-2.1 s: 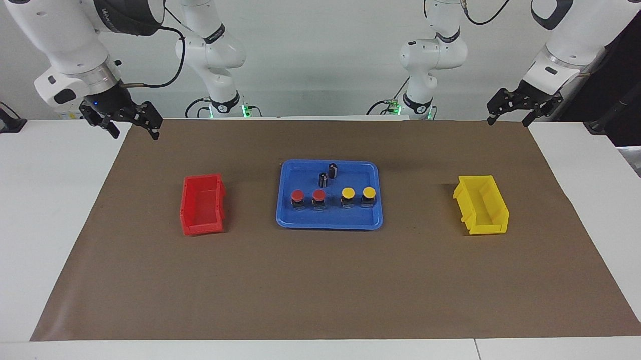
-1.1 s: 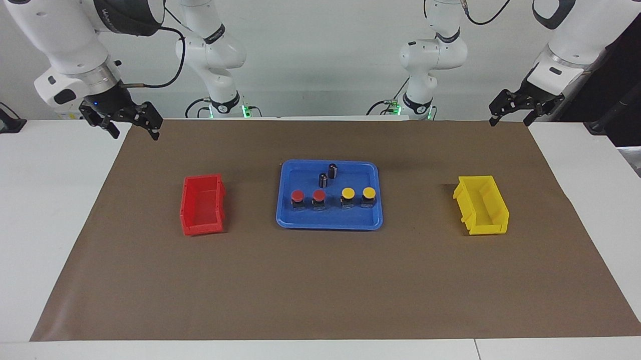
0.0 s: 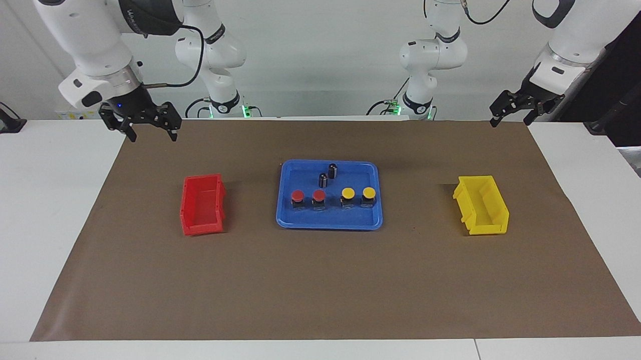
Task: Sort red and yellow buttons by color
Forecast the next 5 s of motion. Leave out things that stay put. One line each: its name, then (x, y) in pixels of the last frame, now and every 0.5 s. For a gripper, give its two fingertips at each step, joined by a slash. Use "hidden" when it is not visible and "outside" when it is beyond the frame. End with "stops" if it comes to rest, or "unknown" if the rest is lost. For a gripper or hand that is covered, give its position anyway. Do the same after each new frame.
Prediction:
red push button: (297, 200) (297, 200) (297, 200) (297, 200) (297, 200) (285, 199) (230, 187) (214, 188) (205, 192) stops
robot's left gripper: (495, 124)/(526, 123) (495, 124)/(526, 123) (495, 124)/(526, 122) (494, 124)/(525, 123) (494, 124)/(525, 123) (494, 124)/(525, 123) (446, 143)/(477, 141) (379, 182)/(402, 179) (365, 196)/(387, 194) (359, 194)/(381, 192) (365, 195)/(377, 194)
robot's right gripper: (135, 139)/(172, 138) (237, 176)/(271, 174) (279, 194)/(308, 192) (284, 197)/(308, 195) (285, 199)/(305, 197) (288, 198)/(300, 197) (228, 186)/(242, 185) (190, 193)/(204, 192) (194, 194)/(207, 193) (193, 193)/(208, 191) (176, 184)/(199, 181)

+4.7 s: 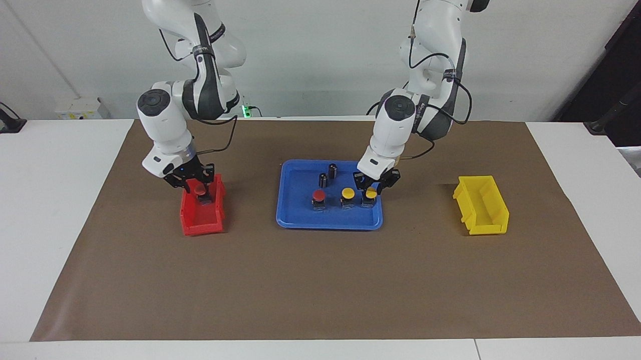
red push button: (319, 200) (319, 200) (319, 200) (319, 200) (306, 201) (265, 203) (223, 205) (198, 206) (202, 206) stops
yellow push button: (370, 197) (375, 194) (443, 187) (494, 184) (496, 191) (490, 193) (484, 194) (479, 195) stops
robot's left gripper: (363, 195)/(377, 194) (368, 190)/(380, 189) (437, 178)/(450, 176) (504, 180)/(516, 179) (493, 187)/(505, 186) (483, 192)/(494, 190) (477, 192)/(489, 191) (476, 192)/(492, 191) (475, 181)/(503, 180) (363, 185)/(391, 181) (341, 201)/(367, 198)
robot's right gripper: (189, 191)/(206, 189) (180, 183)/(205, 179) (272, 187)/(296, 186) (312, 199)/(332, 198) (312, 201)/(329, 200) (300, 199)/(313, 199) (192, 198)/(207, 196) (197, 211)/(211, 209) (193, 206)/(206, 204) (194, 208)/(207, 206) (179, 206)/(206, 200)

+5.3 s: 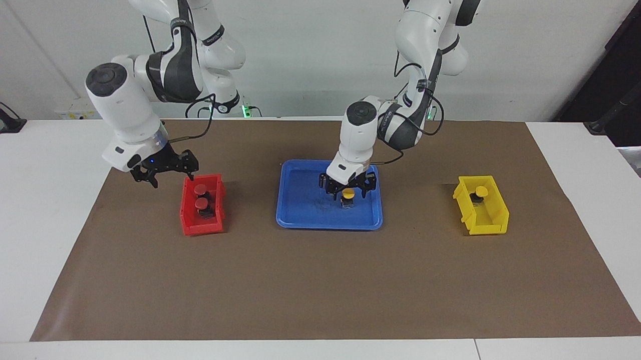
yellow push button: (348, 198) (349, 200) (403, 196) (466, 195) (494, 200) (490, 207) (489, 213) stops
robot's left gripper: (335, 199)/(361, 197) (342, 200)/(353, 198) (372, 192)/(382, 190) (477, 194)/(489, 193) (490, 198)/(501, 198) (487, 205)/(498, 205) (484, 212)/(495, 212) (483, 216)/(493, 215) (482, 216)/(496, 216) (482, 216)/(499, 216) (498, 197)/(528, 198)
robot's right gripper: (157, 184)/(190, 178) (130, 139)/(169, 136) (124, 131)/(163, 130) (121, 130)/(160, 130) (123, 129)/(162, 130) (135, 130)/(173, 130) stops

